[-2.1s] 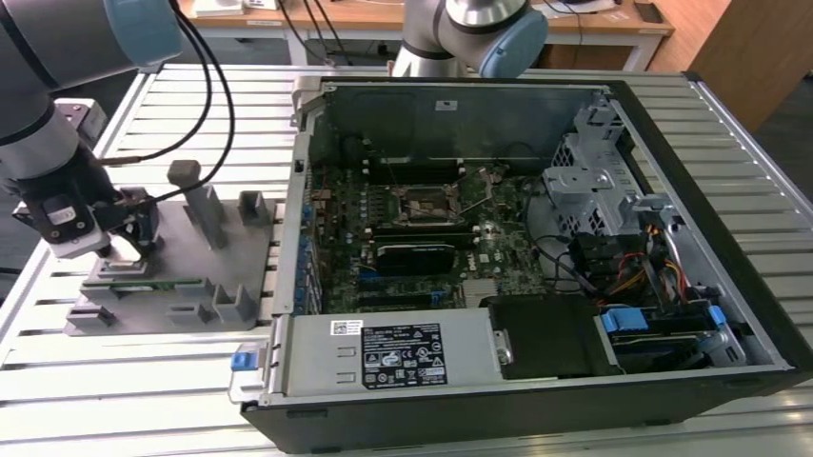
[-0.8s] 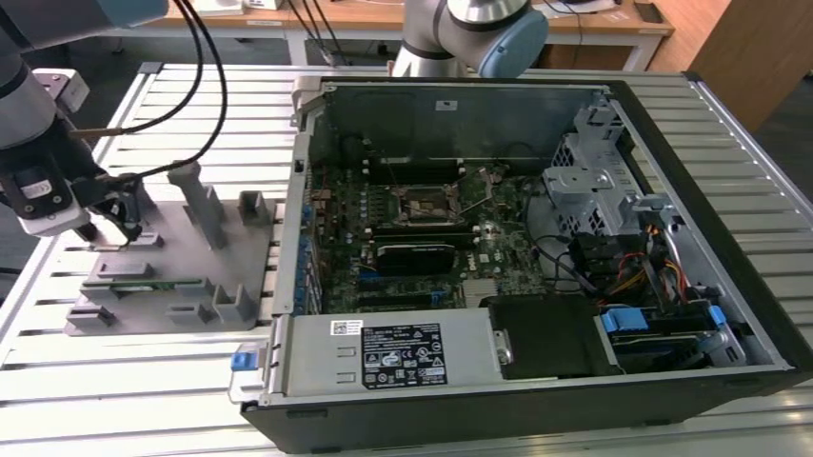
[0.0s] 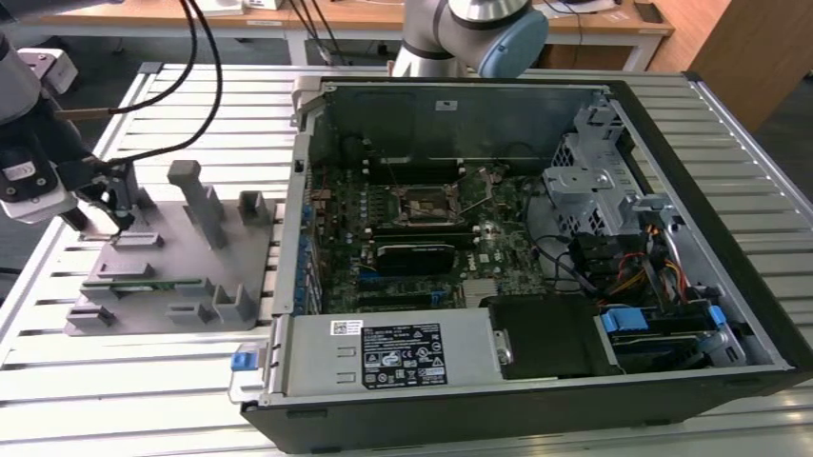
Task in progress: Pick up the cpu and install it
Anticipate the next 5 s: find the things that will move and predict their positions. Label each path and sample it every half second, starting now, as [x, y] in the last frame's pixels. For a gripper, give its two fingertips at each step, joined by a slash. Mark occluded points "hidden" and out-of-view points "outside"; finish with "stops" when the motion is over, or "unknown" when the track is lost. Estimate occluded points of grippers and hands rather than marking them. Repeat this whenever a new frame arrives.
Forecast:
square silver CPU: [97, 223] [90, 215] [83, 206] [76, 198] [69, 189] [57, 175] [45, 162] [33, 148] [30, 138] [33, 132] [36, 126]
gripper: [128, 229]/[88, 229] [122, 222]/[82, 222] [116, 214]/[75, 214] [109, 204]/[67, 204] [103, 195]/[59, 195] [96, 186]/[51, 186] [86, 174]/[40, 173] [74, 157]/[26, 156] [61, 139]/[11, 138] [58, 133]/[7, 132] [74, 133]/[23, 132]

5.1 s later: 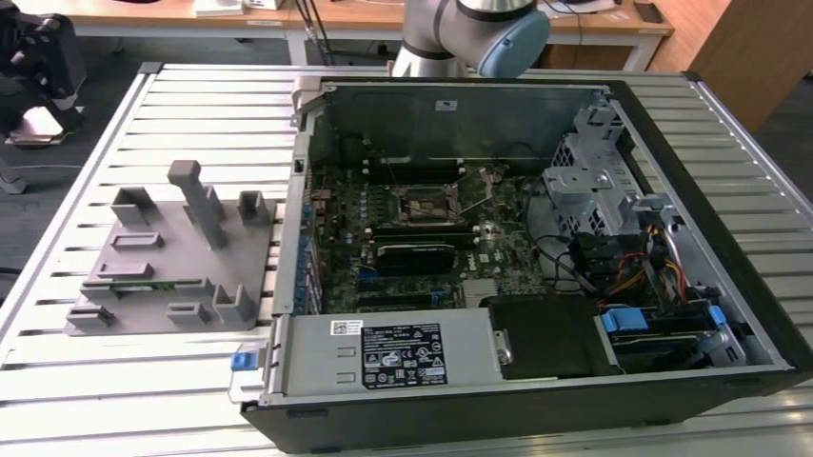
square silver CPU: [37, 124] [64, 124] [91, 124] [118, 123] [150, 122] [175, 122] [202, 121] [226, 121] [246, 121] [274, 120] [297, 119]
gripper: [79, 133]/[29, 132] [105, 133]/[55, 131] [131, 132]/[81, 131] [156, 131]/[107, 130] [181, 131]/[133, 130] [205, 131]/[158, 130] [230, 130]/[183, 129] [254, 129]/[207, 128] [277, 129]/[231, 128] [300, 129]/[255, 128] [323, 129]/[278, 128]

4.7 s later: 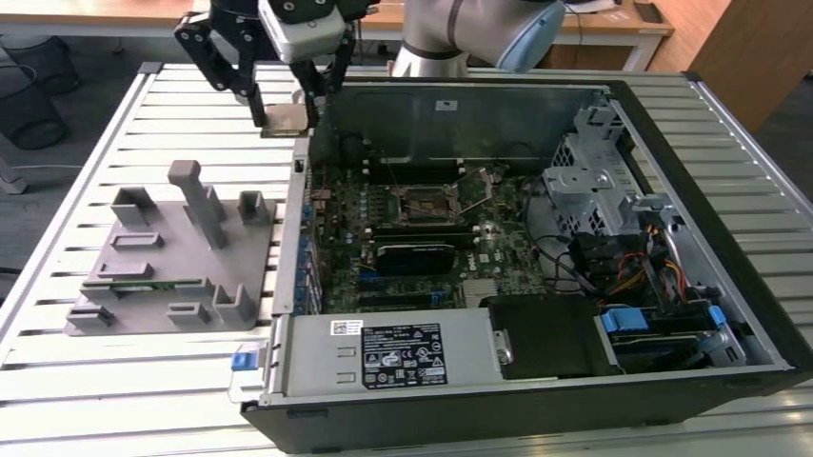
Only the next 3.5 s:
square silver CPU: [285, 119] [306, 119] [328, 119] [352, 118] [374, 118] [393, 117] [413, 114] [426, 113]
gripper: [309, 129]/[264, 128] [330, 129]/[286, 128] [350, 129]/[306, 128] [373, 129]/[329, 128] [394, 128]/[351, 127] [414, 126]/[372, 125] [435, 124]/[394, 123] [452, 121]/[411, 120]

